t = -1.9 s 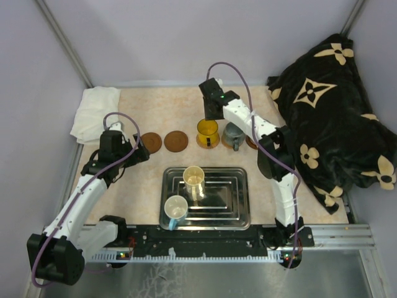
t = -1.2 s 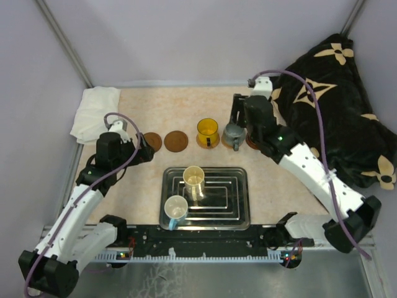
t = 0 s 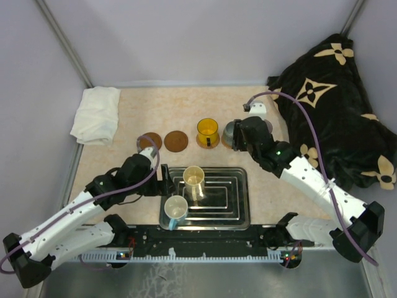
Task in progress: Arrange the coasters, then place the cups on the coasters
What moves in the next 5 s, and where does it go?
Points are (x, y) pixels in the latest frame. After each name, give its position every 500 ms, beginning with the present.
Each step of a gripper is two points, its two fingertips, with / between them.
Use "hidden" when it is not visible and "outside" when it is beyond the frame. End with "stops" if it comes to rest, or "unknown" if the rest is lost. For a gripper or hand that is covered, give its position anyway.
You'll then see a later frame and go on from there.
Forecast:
light blue mug: (176, 210) (176, 210) (176, 210) (176, 208) (173, 192) (165, 170) (161, 139) (169, 119) (172, 127) (174, 131) (174, 132)
robot's left gripper: (159, 189)/(177, 188) (159, 201)/(176, 200) (159, 202)/(172, 202) (166, 203)/(173, 203) (166, 201)/(167, 201) (160, 173)/(162, 173) (154, 136)/(155, 136) (162, 117)/(163, 117) (165, 128)/(166, 128) (165, 128)/(166, 128) (166, 131)/(168, 131)
robot's right gripper: (234, 136)/(246, 136) (234, 139)/(245, 139) (234, 140)/(246, 139) (236, 138)/(248, 138) (238, 137)/(249, 137) (237, 139)/(248, 139) (237, 139)/(248, 139) (238, 140)/(249, 140) (237, 142)/(248, 142) stops

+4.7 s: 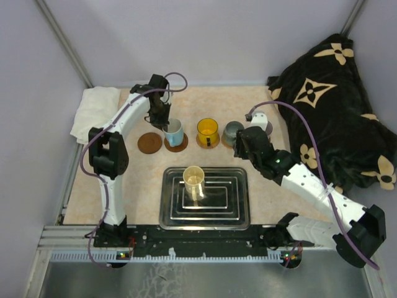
robot's left gripper: (166, 131)/(167, 131) (166, 131)/(167, 131) (167, 132)/(168, 132) (167, 132)/(169, 132) (165, 133)/(170, 133) (163, 132)/(169, 132) (160, 123)/(167, 124) (169, 132)/(178, 134) (177, 166)/(186, 168) (180, 171)/(191, 172) (182, 175)/(188, 176)
robot's right gripper: (237, 145)/(248, 145) (237, 145)/(248, 145) (237, 146)/(248, 146) (237, 148)/(248, 148) (237, 148)/(248, 148) (237, 148)/(248, 148) (238, 148)/(250, 148) (260, 141)/(275, 144) (266, 141)/(282, 144) (264, 141)/(280, 144) (263, 145)/(279, 147)

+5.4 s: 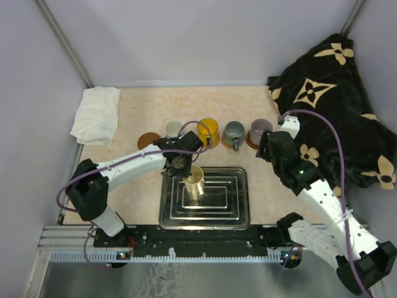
cream mug: (194, 180) (180, 172) (165, 163) (146, 147) (145, 128) (146, 133) (146, 134) (147, 136) stops
robot's left gripper: (184, 176)/(185, 177) (176, 176)/(177, 176) (152, 161)/(153, 161) (134, 146)/(135, 146) (135, 124)/(136, 124) (135, 129)/(136, 129) (136, 130)/(137, 130) (137, 132)/(138, 132) (138, 134)/(139, 134) (138, 134)/(139, 134) (137, 129)/(142, 129)

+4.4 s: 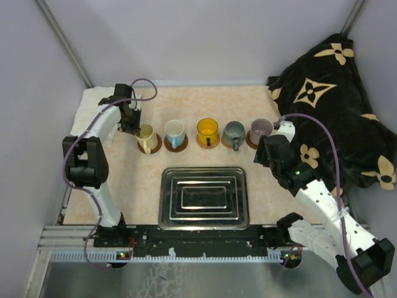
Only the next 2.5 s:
robot's left gripper: (138, 135)/(139, 135) (138, 131)/(141, 131) (133, 128)/(143, 128) (117, 111)/(139, 110) (96, 124)/(119, 119) (84, 146)/(106, 135)
robot's right gripper: (259, 151)/(274, 154) (259, 151)/(274, 154) (258, 151)/(273, 154) (261, 149)/(278, 151) (288, 133)/(309, 145) (307, 131)/(327, 149)

